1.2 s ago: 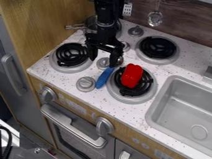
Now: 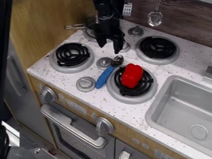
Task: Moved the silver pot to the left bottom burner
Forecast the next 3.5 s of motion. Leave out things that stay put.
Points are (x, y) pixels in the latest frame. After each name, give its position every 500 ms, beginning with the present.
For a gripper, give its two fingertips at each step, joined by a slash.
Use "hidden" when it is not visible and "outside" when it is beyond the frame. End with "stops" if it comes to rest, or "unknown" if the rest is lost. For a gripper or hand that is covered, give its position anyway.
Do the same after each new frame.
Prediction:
silver pot: (98, 28) (98, 28) (98, 28) (98, 29) (95, 32) (94, 33) (84, 41) (74, 49)
black robot gripper: (101, 47)/(117, 53) (99, 33)/(113, 41) (99, 30)/(113, 38) (100, 32)/(113, 41) (102, 39)/(109, 45) (105, 40)/(108, 44) (96, 47)/(99, 51) (86, 55)/(89, 59)

